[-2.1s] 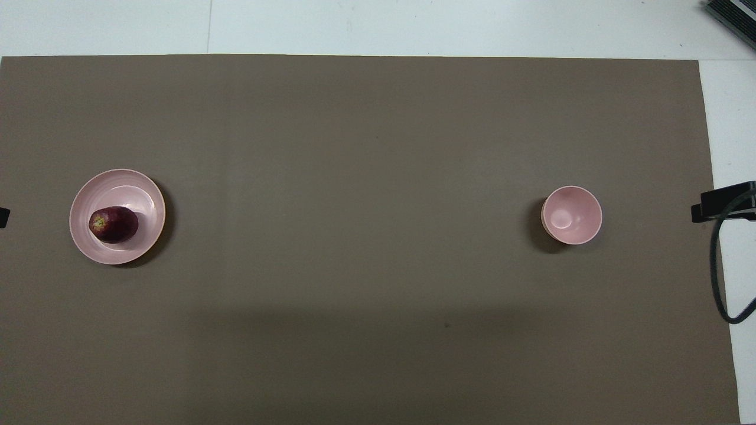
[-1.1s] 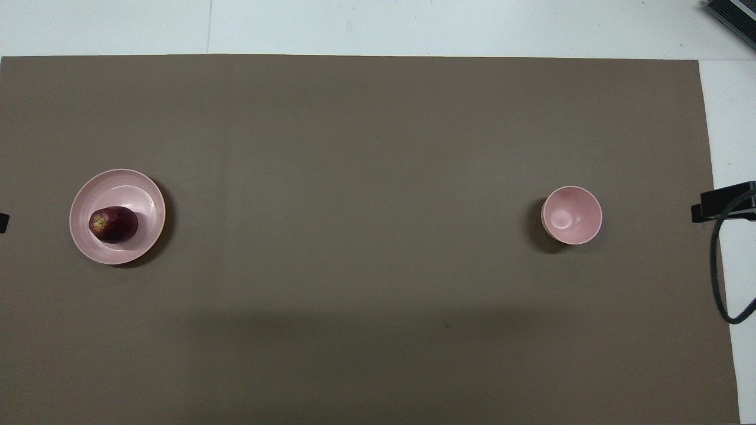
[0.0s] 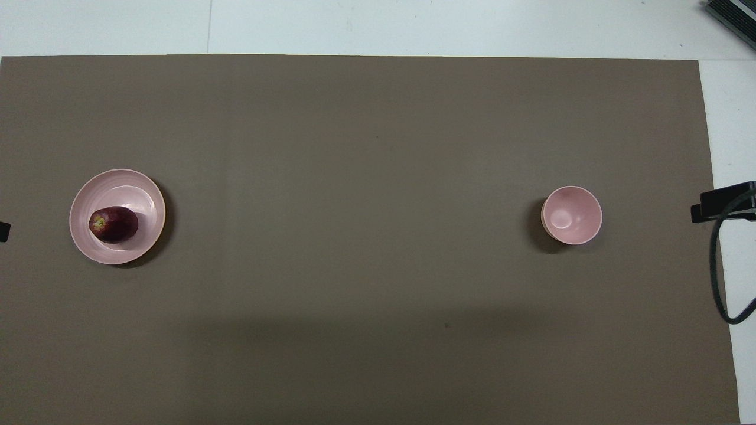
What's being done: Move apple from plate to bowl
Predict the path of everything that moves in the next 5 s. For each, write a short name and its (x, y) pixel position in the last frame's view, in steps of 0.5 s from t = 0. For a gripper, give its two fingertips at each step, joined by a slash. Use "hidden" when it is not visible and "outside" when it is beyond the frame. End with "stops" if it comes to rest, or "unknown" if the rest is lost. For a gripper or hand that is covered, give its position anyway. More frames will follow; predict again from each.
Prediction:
dark red apple: (113, 224) (113, 224) (113, 224) (113, 224) (113, 224) (115, 222) (117, 217) (136, 213) (186, 219) (265, 228) (326, 230)
robot's left gripper: outside (36, 234)/outside (89, 227)/(33, 226) (112, 217)/(61, 217) (123, 219)/(77, 219) (125, 228)/(86, 228) (124, 224)/(93, 223) (139, 212)/(107, 212) (186, 220)/(157, 224) (275, 229)/(249, 235) (332, 231)/(308, 240)
robot's right gripper: outside/(697, 214) outside/(699, 214) outside/(699, 214) outside/(699, 214) outside/(700, 214) outside/(700, 214) outside/(700, 214) outside/(696, 214) (719, 215)/(654, 205) (589, 217)/(533, 196) (516, 228)/(474, 190)

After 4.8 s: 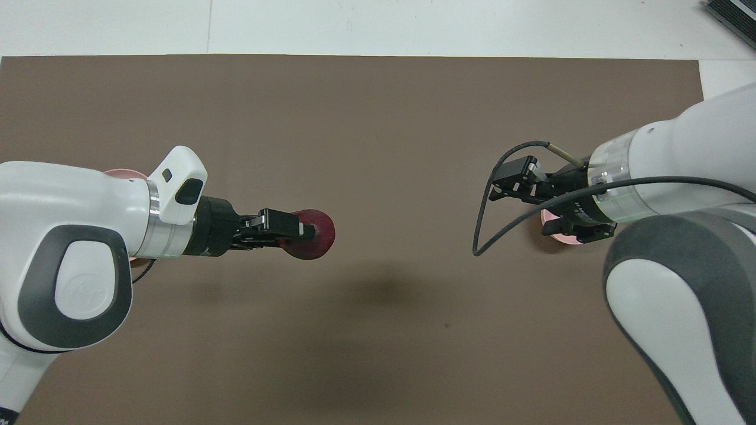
dark red apple: (307, 234) (355, 223) (379, 208) (379, 208) (379, 208) (379, 208) (379, 208) (379, 208) (380, 206) (437, 203) (510, 208)
robot's left gripper: (311, 232)/(287, 240) (357, 219)/(333, 229) (383, 205)/(357, 217) (383, 205)/(358, 217) (384, 205)/(358, 217) (384, 205)/(358, 217) (384, 205)/(358, 218) (379, 200)/(345, 217) (335, 214)/(292, 223) (243, 216)/(194, 219) (194, 191)/(140, 191)
robot's right gripper: (541, 227)/(493, 195) (469, 226)/(442, 176) (436, 220)/(423, 161) (402, 227)/(388, 170) (389, 235)/(373, 178) (387, 236)/(371, 180) (383, 233)/(370, 186) (383, 232)/(370, 186) (386, 229)/(373, 184) (447, 223)/(427, 182) (534, 216)/(500, 194)

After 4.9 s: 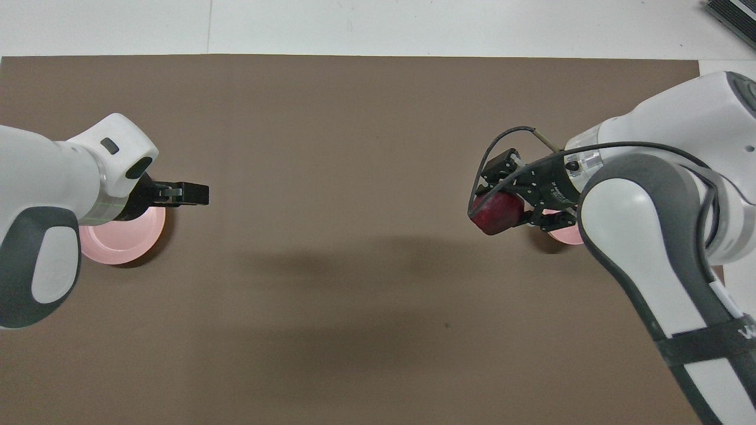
dark red apple: (497, 210) (552, 200) (571, 203) (572, 210) (571, 213) (571, 215) stops
robot's left gripper: (202, 198)/(149, 200) (146, 177)/(86, 172) (73, 197)/(7, 188) (56, 217)/outside (55, 221)/outside (54, 227)/outside (52, 230)/outside stops
robot's right gripper: (513, 219)/(481, 192) (577, 200)/(540, 194) (591, 192)/(555, 193) (587, 201)/(552, 202) (587, 207)/(553, 208) (588, 210)/(554, 210) (587, 210)/(552, 210) (592, 210)/(550, 210) (604, 194)/(559, 194) (676, 193)/(620, 192) outside/(704, 207)

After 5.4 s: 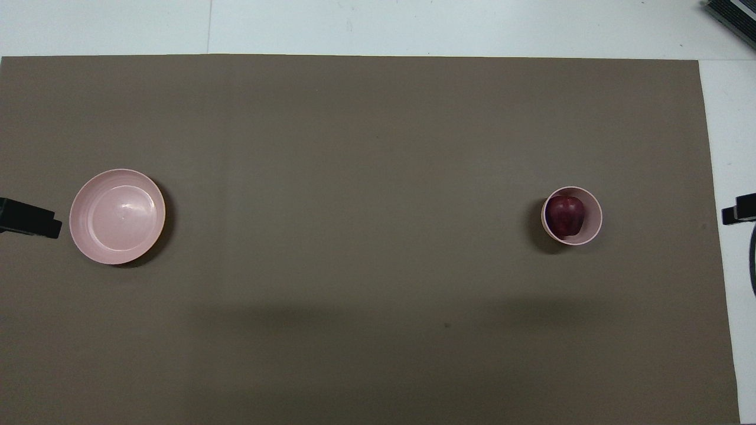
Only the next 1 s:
robot's right gripper: outside/(728, 217) outside/(708, 215) outside/(704, 215)

